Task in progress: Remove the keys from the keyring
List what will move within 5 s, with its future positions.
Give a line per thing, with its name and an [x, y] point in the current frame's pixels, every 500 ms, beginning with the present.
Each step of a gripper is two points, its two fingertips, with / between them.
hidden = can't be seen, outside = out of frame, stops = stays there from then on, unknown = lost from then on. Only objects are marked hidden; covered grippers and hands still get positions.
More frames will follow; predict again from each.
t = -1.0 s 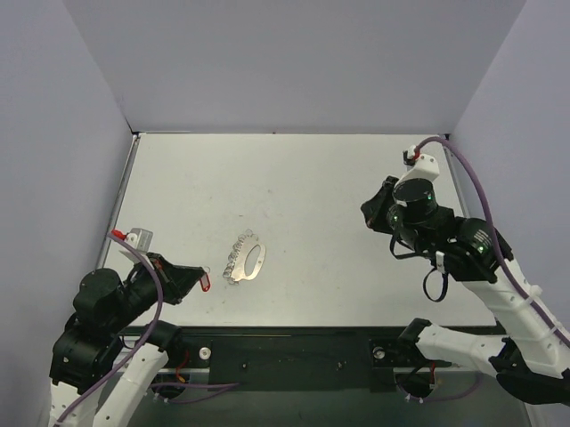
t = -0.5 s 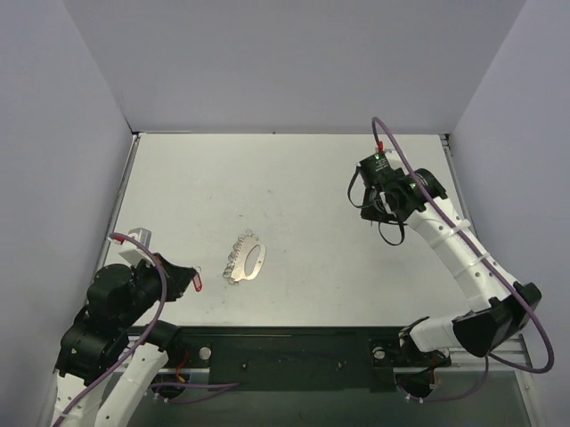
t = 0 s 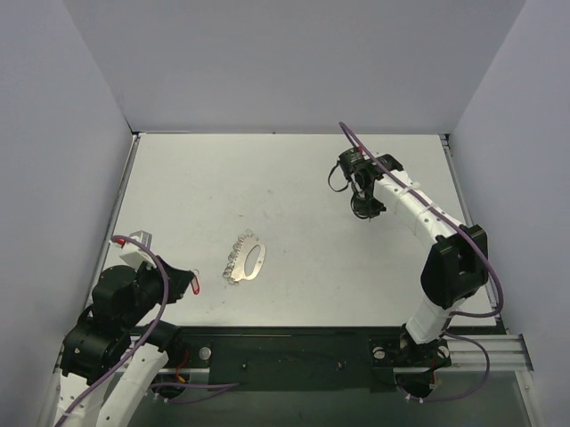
red key tag with small ring: [195, 284] [198, 284] [201, 285] [217, 277] [280, 263] [328, 254] [333, 245] [337, 231] [337, 224] [337, 223] hidden
small silver key: [370, 219] [361, 224] [353, 229] [349, 231] [349, 231] [349, 231] [349, 231] hidden [349, 231] [349, 231] hidden
robot's left gripper: [192, 273]/[192, 273] [192, 273]/[192, 273] [192, 274]/[192, 274] [215, 265]/[215, 265] [281, 251]/[281, 251] [331, 241]/[331, 241] [334, 235]/[334, 235] [330, 222]/[354, 226] [315, 199]/[343, 200] [235, 223]/[265, 223] [197, 257]/[225, 259]
robot's right gripper: [371, 216]/[373, 216] [369, 220]/[376, 220] [354, 220]/[384, 223] [345, 210]/[380, 214] [365, 224]/[399, 235] [389, 233]/[423, 247] [391, 237]/[425, 252] [396, 243]/[431, 258] [396, 241]/[430, 256] [352, 239]/[381, 249] [289, 249]/[316, 253]

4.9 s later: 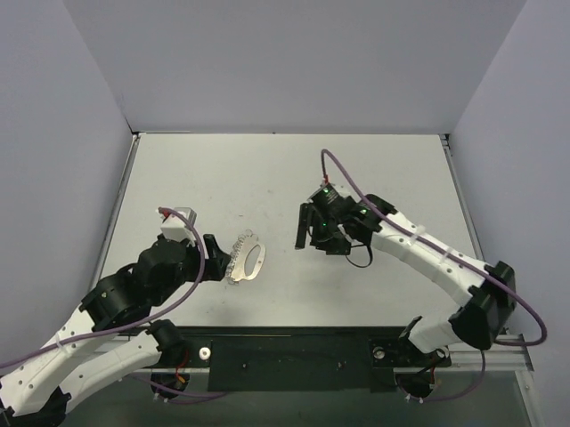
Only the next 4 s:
red key tag with small ring: hidden [337, 223] [337, 223] [337, 223] [350, 232] [381, 257] [386, 260] stops
small silver key: hidden [349, 231] [349, 231] [349, 231] [356, 236] [387, 263] [390, 266] stops
robot's left gripper: [199, 254]/[228, 256] [189, 258]/[218, 259] [187, 258]/[215, 258] [186, 257]/[214, 257] stops
robot's right gripper: [298, 248]/[326, 252] [273, 236]/[285, 238] [324, 212]/[325, 213] [330, 222]/[332, 223] [347, 231]/[348, 232] [387, 264]/[389, 265] [400, 261]/[416, 273] [361, 211]/[390, 225] [360, 208]/[383, 221]

